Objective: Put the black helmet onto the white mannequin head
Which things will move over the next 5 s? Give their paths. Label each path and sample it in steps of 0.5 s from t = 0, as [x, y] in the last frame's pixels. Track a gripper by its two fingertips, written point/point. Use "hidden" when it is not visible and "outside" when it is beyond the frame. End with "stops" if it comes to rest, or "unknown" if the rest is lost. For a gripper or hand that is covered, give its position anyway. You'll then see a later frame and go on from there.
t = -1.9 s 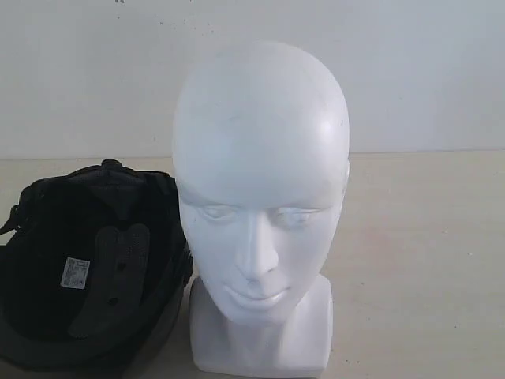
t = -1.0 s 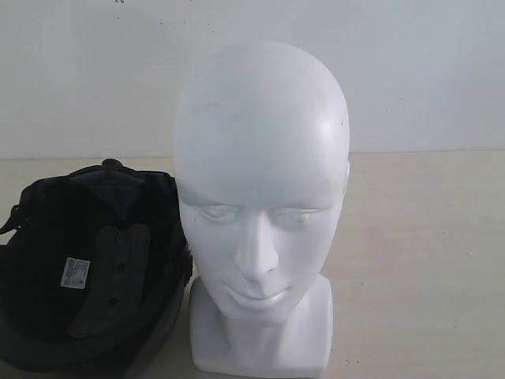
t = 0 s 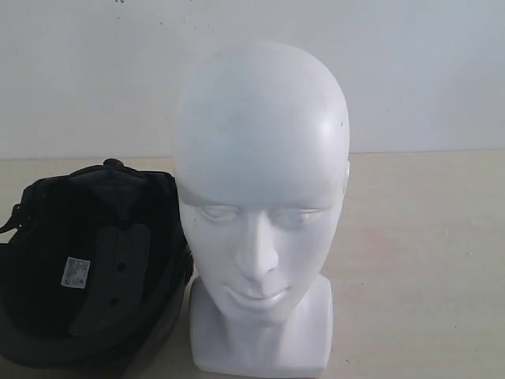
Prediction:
black helmet with tinted visor: [88, 270] [88, 270] [88, 270] [89, 270] [90, 267] [89, 262] [92, 260] [90, 259] [75, 274] [46, 239] [17, 189]
left gripper: outside outside [125, 313]/[90, 341] [177, 315]/[145, 344] [170, 331]/[133, 363] [160, 336]/[131, 370] [161, 336]/[140, 370] [149, 324]/[128, 367] [97, 353]/[73, 376] [78, 297]/[50, 322] [69, 235]/[38, 266]

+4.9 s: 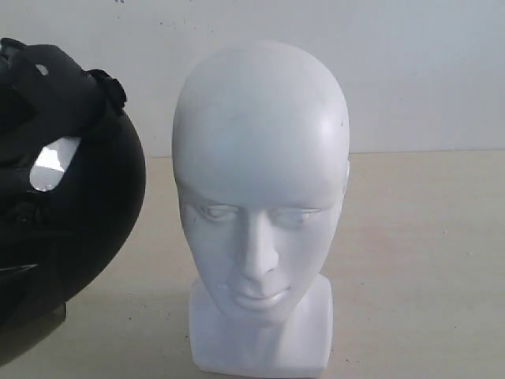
black helmet with tinted visor: [20, 201] [7, 142] [0, 95] [0, 43] [0, 21] [0, 3] [78, 0] [232, 0] [300, 0] [337, 0] [342, 9]

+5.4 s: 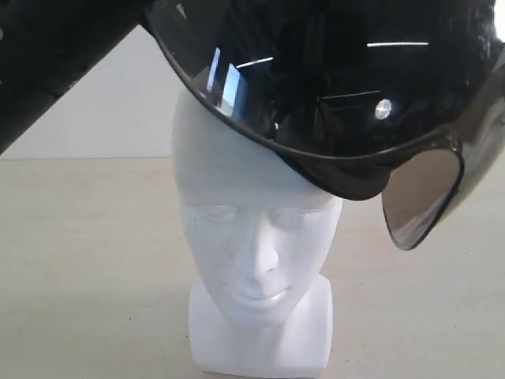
black helmet with tinted visor: [335, 43] [320, 56] [315, 74] [308, 77] [301, 77] [300, 79] [292, 82] [292, 88] [292, 92] stops
left gripper: outside outside [190, 15]/[178, 0] [188, 20]/[176, 2] [185, 25]/[174, 4] [185, 27]/[174, 5] [179, 31]/[170, 8] [181, 35]/[170, 11] stops

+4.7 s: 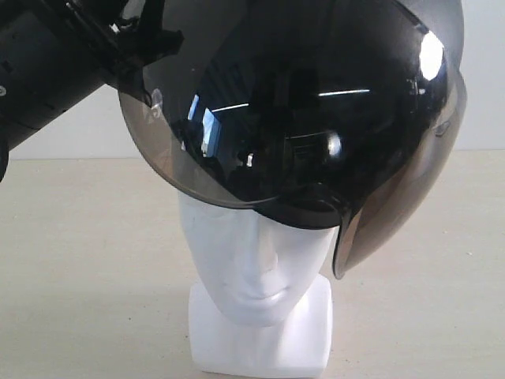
black helmet with tinted visor: [292, 94] [292, 94] [292, 95] [289, 101] [295, 98] [295, 105] [285, 125] [276, 146] [272, 154] stops
left gripper: [183, 38]/[172, 14] [183, 38]/[172, 14] [183, 39]/[172, 15] [181, 47]/[171, 22] [189, 42]/[178, 18] [187, 41]/[177, 24] [172, 48]/[166, 46] [157, 54]/[154, 67] [144, 59]/[142, 80] [107, 55]/[110, 75] [75, 0]/[77, 0]
right gripper: outside [477, 147]/[472, 163] [458, 75]/[456, 113] [458, 30]/[456, 63] [466, 34]/[462, 69] [462, 38]/[458, 73] [442, 43]/[438, 73] [422, 48]/[418, 73] [415, 51]/[410, 75] [422, 45]/[417, 69] [475, 130]/[472, 147]

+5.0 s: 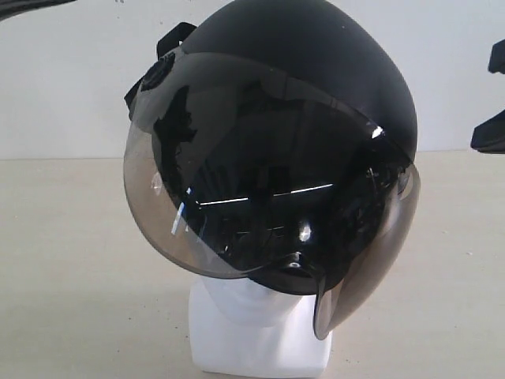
left gripper: [75, 0]/[77, 0] [170, 0]/[169, 19] [187, 11]/[187, 35] [192, 13]/[192, 38] [186, 16]/[185, 43] [167, 32]/[167, 58] [162, 21]/[161, 48] [159, 24]/[158, 53] [159, 38]/[158, 69] [159, 52]/[158, 85] [145, 85]/[144, 114]
right gripper: [475, 130]/[472, 147] [462, 133]/[459, 151] [462, 133]/[459, 151] [415, 135]/[413, 156] [413, 126]/[412, 149] [413, 102]/[412, 122] [428, 137]/[427, 155] [429, 145]/[427, 164] [420, 135]/[418, 156] [411, 124]/[410, 148] [410, 93]/[407, 116]

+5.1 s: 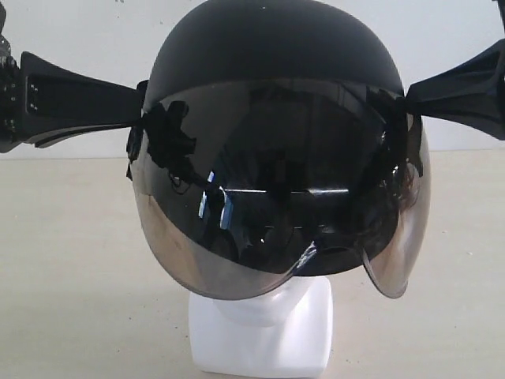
black helmet with tinted visor: [279, 147] [277, 144] [262, 145] stops
left gripper: [142, 92]/[140, 121] [137, 115]/[134, 141] [129, 121]/[126, 145] [124, 107]/[122, 132] [99, 73]/[99, 99] outside outside outside outside outside outside
right gripper: [410, 86]/[406, 109] [401, 61]/[396, 84] [391, 80]/[388, 106] [395, 96]/[392, 121] [415, 94]/[413, 119] [436, 35]/[436, 47] [427, 1]/[430, 19] [417, 2]/[421, 29] stops

